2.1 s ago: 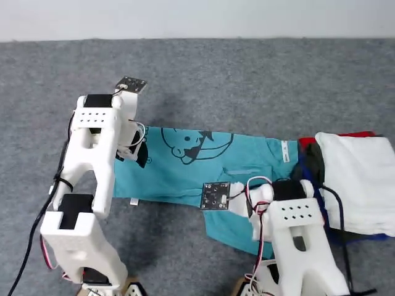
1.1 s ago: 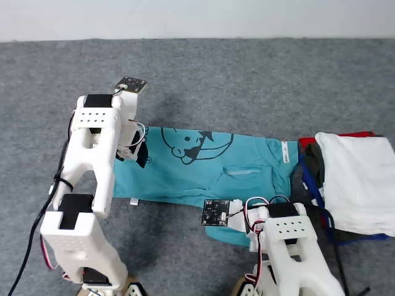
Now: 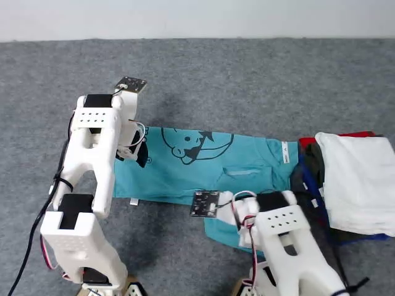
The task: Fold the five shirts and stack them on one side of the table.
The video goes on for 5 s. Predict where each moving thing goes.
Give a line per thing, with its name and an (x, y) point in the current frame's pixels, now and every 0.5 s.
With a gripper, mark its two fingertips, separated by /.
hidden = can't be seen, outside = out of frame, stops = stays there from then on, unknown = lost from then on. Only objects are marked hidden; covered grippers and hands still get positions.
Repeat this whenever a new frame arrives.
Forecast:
teal printed T-shirt: (206, 174) (206, 174) (206, 174) (206, 173) (205, 172) (204, 171) (202, 169) stops
left gripper: (123, 162)/(143, 168) (123, 162)/(143, 168) (123, 162)/(143, 168) (123, 162)/(143, 168) (123, 162)/(143, 168) (123, 162)/(143, 168) (123, 163)/(143, 169) (123, 165)/(144, 171) (123, 163)/(144, 170) (123, 163)/(144, 170) (106, 162)/(129, 165)
right gripper: (254, 238)/(256, 221) (243, 246)/(246, 230) (240, 247)/(243, 238) (240, 239)/(242, 233) (241, 226)/(242, 221) (241, 213)/(243, 208) (239, 190)/(240, 185) (239, 175)/(241, 171) (241, 176)/(248, 165) (239, 164)/(250, 151) (264, 164)/(277, 152)

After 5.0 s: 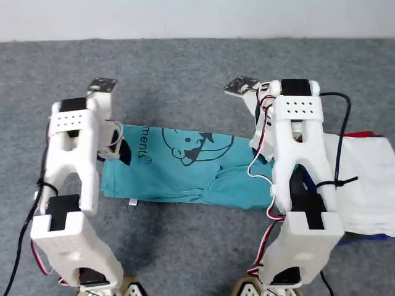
teal printed T-shirt: (201, 167) (201, 167) (200, 166) (204, 167) (211, 168) (222, 169) (230, 170) (233, 169) stops
left gripper: (106, 162)/(129, 165) (102, 160)/(127, 160) (113, 160)/(124, 161) (135, 158)/(141, 160) (165, 156)/(170, 158) (208, 161)/(212, 163) (237, 168)/(240, 171) (247, 170)/(251, 173) (256, 171)/(259, 175) (260, 157)/(274, 171) (237, 115)/(255, 128)
right gripper: (264, 164)/(277, 152) (264, 164)/(277, 152) (264, 164)/(277, 152) (270, 162)/(284, 150) (282, 159)/(295, 147) (313, 157)/(327, 151) (334, 164)/(349, 162) (342, 175)/(358, 173) (353, 184)/(369, 183) (353, 184)/(369, 183) (356, 182)/(372, 181)

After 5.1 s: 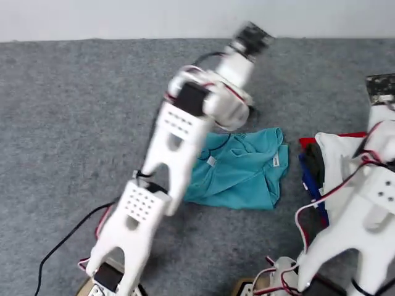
left gripper: (231, 106)/(250, 118) (188, 129)/(206, 138) (187, 139)/(201, 147) (187, 139)/(201, 147) (187, 139)/(201, 147) (187, 139)/(201, 147) (176, 130)/(193, 137) (168, 124)/(187, 130) (167, 123)/(186, 129) (167, 123)/(186, 129) (163, 122)/(182, 128)
right gripper: (357, 182)/(373, 181) (262, 142)/(277, 135) (238, 144)/(251, 137) (252, 155)/(265, 147) (266, 165)/(278, 156) (283, 168)/(296, 160) (267, 168)/(280, 159) (253, 171)/(264, 163) (258, 175)/(268, 168) (263, 177)/(272, 171) (255, 176)/(265, 170)

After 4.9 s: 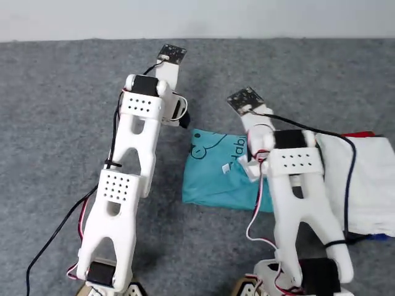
left gripper: (167, 123)/(186, 129) (149, 121)/(169, 125) (149, 121)/(169, 125) (149, 121)/(169, 125) (149, 121)/(169, 125) (149, 121)/(169, 125) (149, 125)/(169, 128) (149, 125)/(169, 128) (149, 125)/(169, 128) (149, 125)/(169, 128) (148, 128)/(169, 132)
right gripper: (257, 176)/(267, 170) (247, 176)/(257, 170) (257, 182)/(265, 176) (268, 196)/(275, 191) (280, 198)/(288, 192) (277, 188)/(286, 183) (270, 199)/(278, 193) (279, 202)/(288, 196) (277, 189)/(293, 184) (269, 186)/(286, 181) (265, 183)/(283, 177)

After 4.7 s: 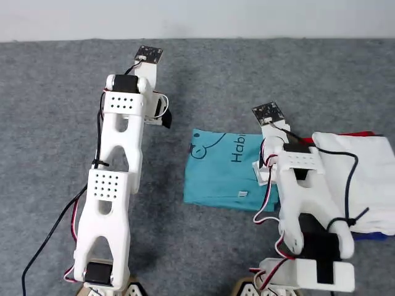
teal printed T-shirt: (234, 171) (234, 171) (236, 168) (237, 167) (236, 167) (236, 168) (237, 170) (238, 171) (241, 170) (242, 165) (254, 150)
left gripper: (149, 125)/(169, 128) (147, 129)/(169, 134) (147, 129)/(169, 134) (147, 129)/(169, 134) (147, 129)/(169, 134) (147, 129)/(169, 134) (147, 129)/(169, 134) (147, 129)/(169, 134) (147, 129)/(169, 134) (147, 132)/(169, 137) (146, 134)/(169, 139)
right gripper: (269, 186)/(286, 180) (263, 181)/(280, 175) (266, 176)/(278, 171) (271, 172)/(280, 168) (270, 170)/(283, 165) (269, 172)/(284, 166) (268, 174)/(285, 168) (269, 175)/(282, 170) (275, 174)/(280, 171) (279, 166)/(284, 163) (291, 152)/(296, 150)

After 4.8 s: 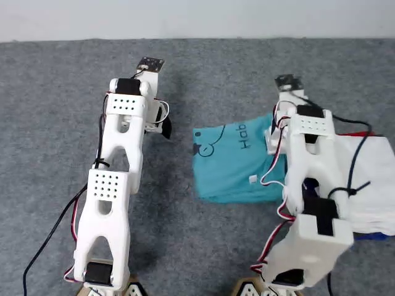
teal printed T-shirt: (243, 161) (271, 134) (301, 116) (327, 119) (339, 122) (344, 121) (345, 117) (356, 139) (367, 168) (367, 179) (367, 184)
right gripper: (281, 160)/(286, 158) (305, 140)/(310, 139) (331, 124)/(336, 125) (348, 116)/(353, 117) (360, 114)/(364, 116) (367, 112)/(372, 114) (369, 107)/(374, 109) (383, 139)/(388, 141) (389, 181)/(394, 184) outside outside

